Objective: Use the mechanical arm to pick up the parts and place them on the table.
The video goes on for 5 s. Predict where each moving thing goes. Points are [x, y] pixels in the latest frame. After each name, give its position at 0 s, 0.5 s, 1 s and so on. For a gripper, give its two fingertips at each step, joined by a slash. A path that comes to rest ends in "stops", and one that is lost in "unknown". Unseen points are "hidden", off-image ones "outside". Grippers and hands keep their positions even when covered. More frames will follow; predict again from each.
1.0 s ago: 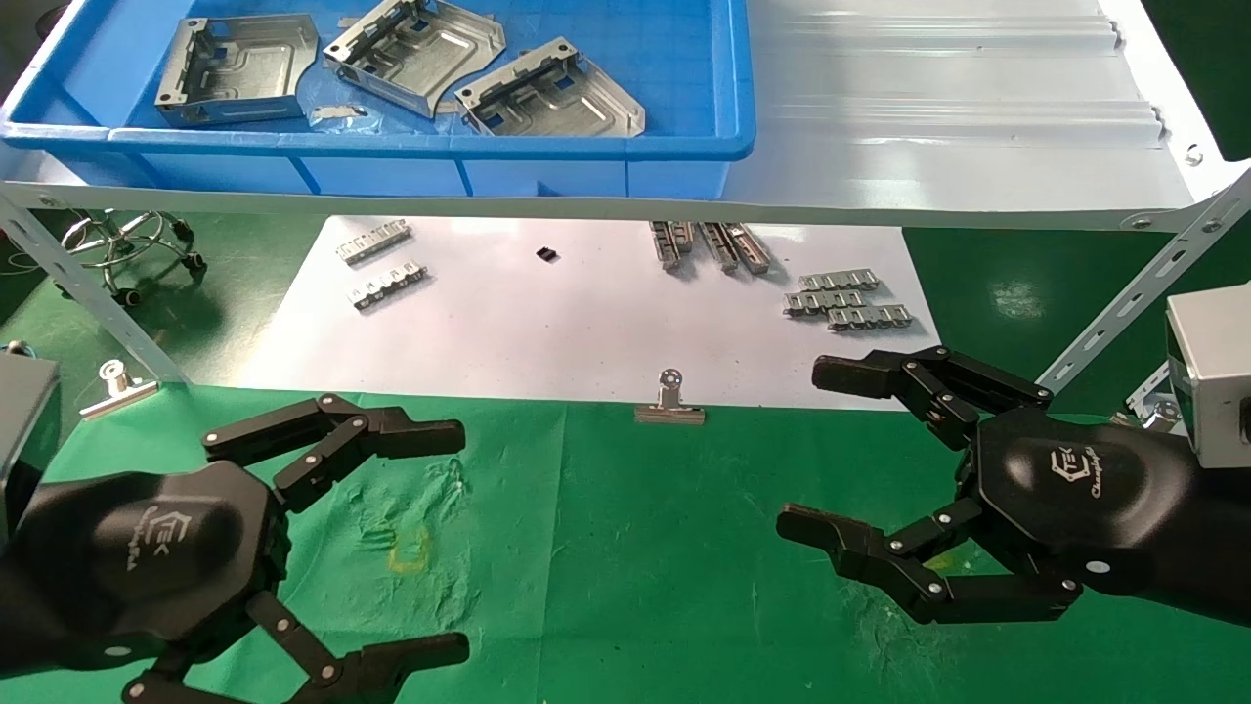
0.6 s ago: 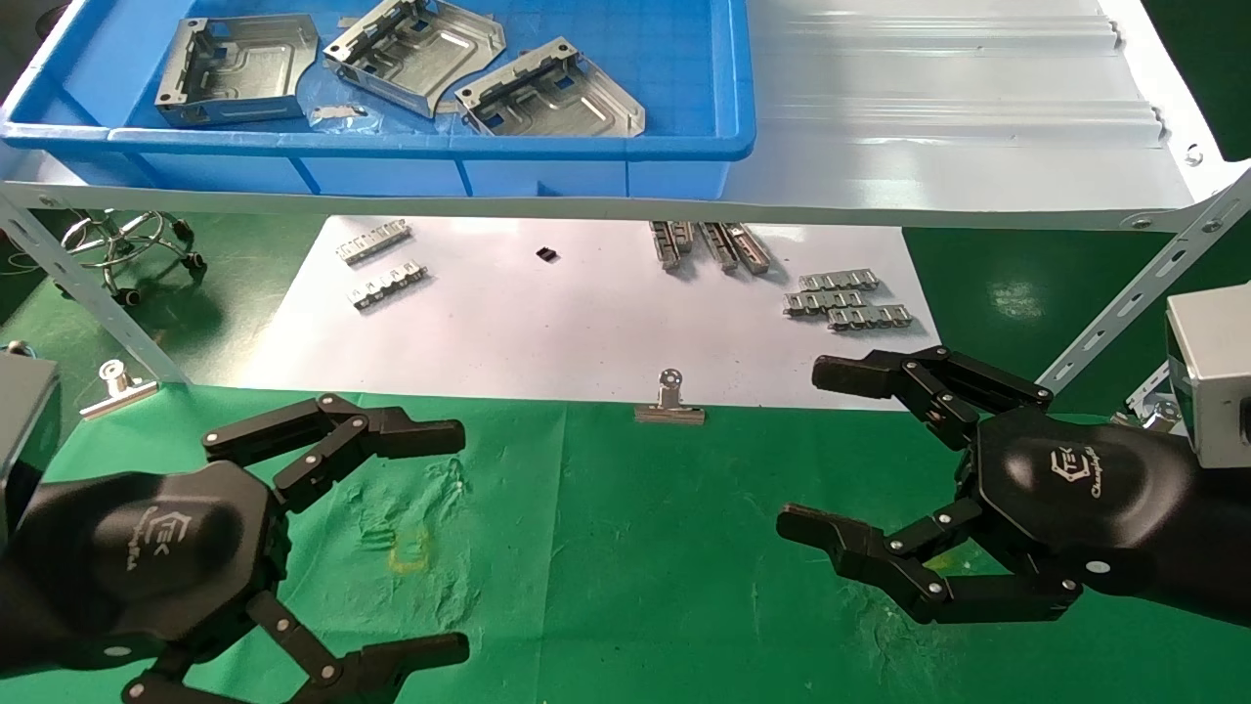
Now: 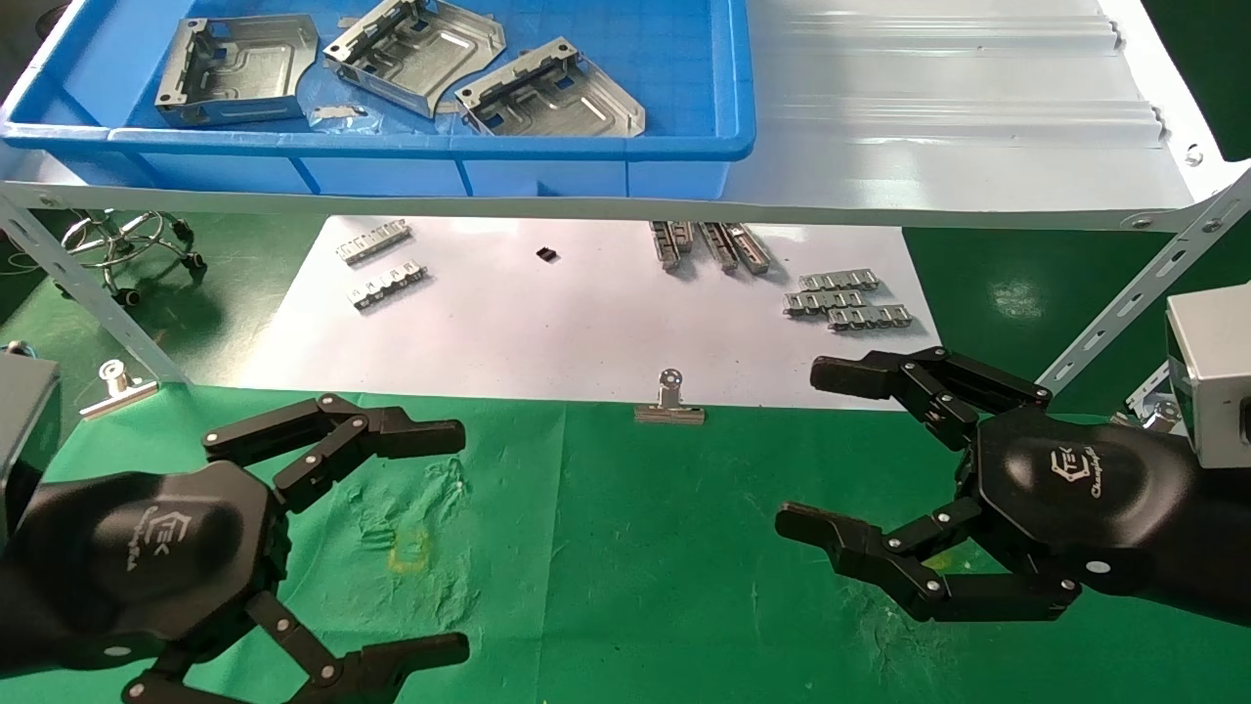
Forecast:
silver metal bracket plate: [553, 98] [553, 98] [553, 98] [553, 98] [554, 98] [555, 98] [554, 99] [542, 88] [498, 36] [465, 54] [439, 169]
robot's left gripper: [467, 609]/[461, 438] [518, 438]/[489, 305] [535, 166]/[483, 73] [540, 40]/outside [565, 72]/[502, 16] [565, 87]/[509, 35] [561, 76]/[523, 41] [542, 48]/[528, 35] outside outside [457, 53]/[450, 35]
robot's right gripper: [791, 505]/[814, 358] [783, 490]/[803, 365] [770, 452]/[782, 389] [769, 427]/[772, 409] stops

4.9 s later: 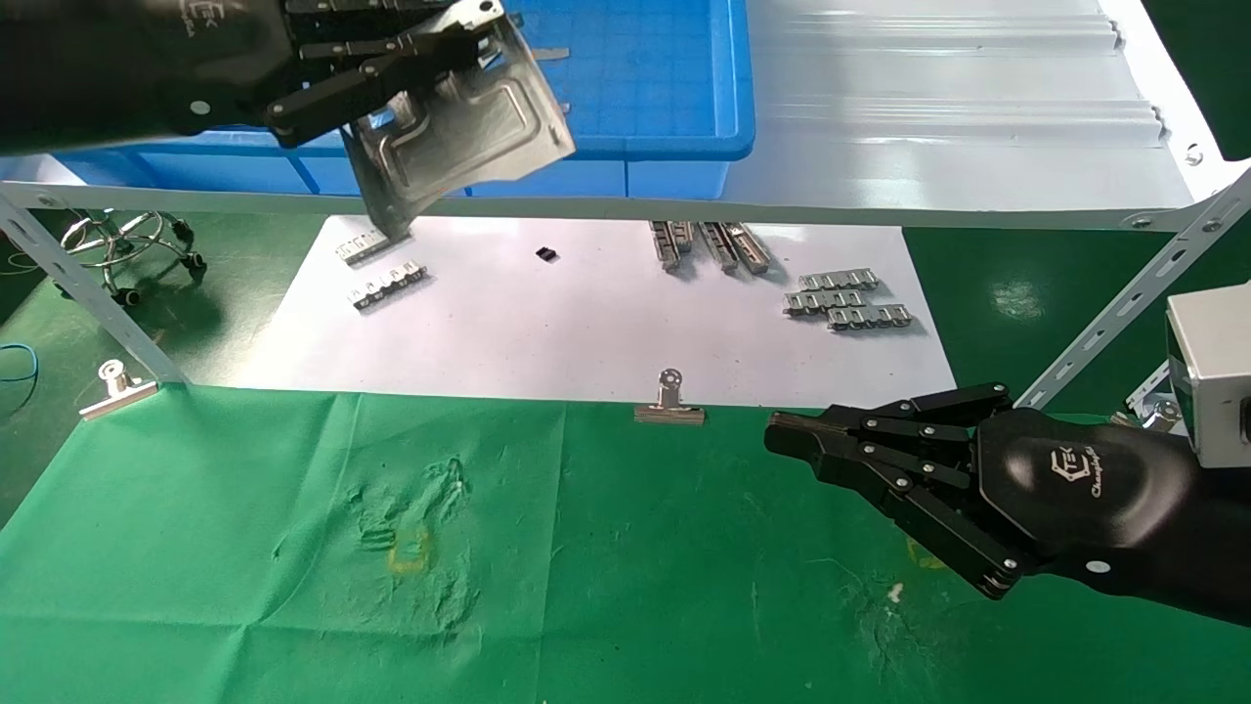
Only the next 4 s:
silver metal bracket plate: [451, 115] [389, 385] [348, 602] [395, 571] [397, 559] stops
robot's left gripper: [469, 25]/[462, 8] [432, 298]/[431, 279] [411, 514]/[414, 499] [433, 513]/[435, 499] [433, 507]/[436, 492] [434, 494]/[439, 460] [460, 503]/[461, 427] [486, 518]/[479, 411] [490, 531]/[478, 407]
robot's right gripper: [769, 422]/[771, 414] [769, 422]/[771, 414] [769, 422]/[771, 414] [769, 422]/[771, 414] [769, 422]/[771, 414] [769, 422]/[771, 414] [769, 423]/[771, 413] [768, 440]/[776, 398] [776, 475]/[794, 373]

